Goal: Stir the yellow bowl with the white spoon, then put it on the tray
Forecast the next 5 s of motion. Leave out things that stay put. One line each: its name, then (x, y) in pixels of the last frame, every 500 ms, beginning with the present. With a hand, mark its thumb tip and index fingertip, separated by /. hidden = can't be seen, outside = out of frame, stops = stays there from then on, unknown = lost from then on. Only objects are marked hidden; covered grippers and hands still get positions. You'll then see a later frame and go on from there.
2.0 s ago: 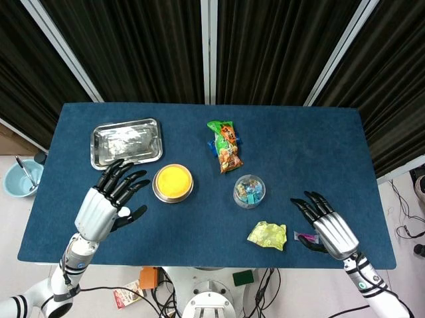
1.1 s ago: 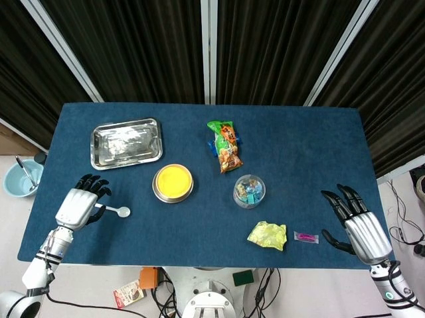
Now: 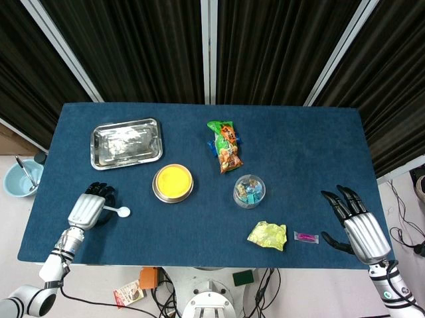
white plastic spoon: (113, 210) (112, 210) (110, 205) (137, 185) (160, 178) (169, 178) stops
left robot hand: (110, 209)/(114, 201) (108, 209)/(112, 201) (106, 205)/(109, 197) (132, 186)/(136, 176) (155, 179)/(158, 168) (164, 179)/(167, 168) (166, 180)/(170, 168) (166, 180)/(170, 168) (164, 178)/(168, 167) stops
right robot hand: (323, 233)/(321, 191) (321, 234)/(321, 192) (323, 233)/(323, 190) (324, 233)/(325, 190) (325, 233)/(326, 190) (325, 232)/(326, 189) stops

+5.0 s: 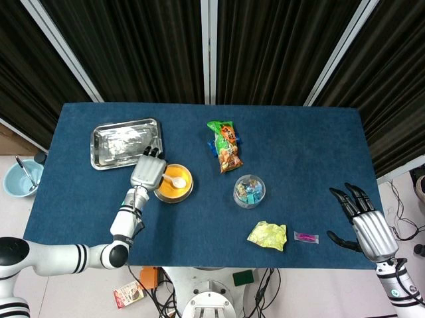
white plastic spoon: (169, 179) (160, 172) (159, 170) (159, 171) (159, 172) (159, 172) (162, 175) (162, 177) (149, 174) (149, 173) (157, 175)
left robot hand: (163, 178)/(166, 166) (157, 172)/(161, 159) (157, 171)/(168, 161) (156, 171)/(169, 162) (154, 171)/(170, 162) (153, 171)/(169, 164) (155, 173)/(169, 166) (155, 174)/(169, 168) (145, 173)/(161, 165) (145, 172)/(160, 164) (153, 173)/(168, 168)

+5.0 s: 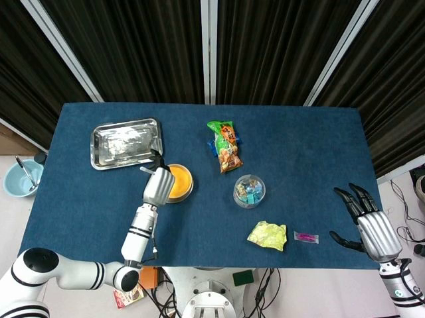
white plastic spoon: (157, 175) (157, 179) (152, 177) (151, 177) (150, 174) (162, 172) (163, 172) (149, 162) (129, 152) (121, 155) (119, 153)
left robot hand: (153, 173)/(168, 168) (154, 176)/(169, 171) (148, 176)/(161, 167) (147, 176)/(155, 165) (147, 173)/(159, 160) (155, 170)/(171, 165) (157, 170)/(172, 165) (145, 163)/(155, 153) (122, 152)/(122, 140) (115, 150)/(115, 132) (105, 152)/(102, 130)
right robot hand: (331, 233)/(334, 189) (331, 233)/(334, 189) (329, 231)/(333, 188) (331, 232)/(335, 188) (332, 232)/(336, 188) (333, 232)/(338, 188) (333, 232)/(338, 188) (333, 231)/(338, 187) (332, 231)/(337, 187) (331, 229)/(335, 184) (340, 228)/(347, 184)

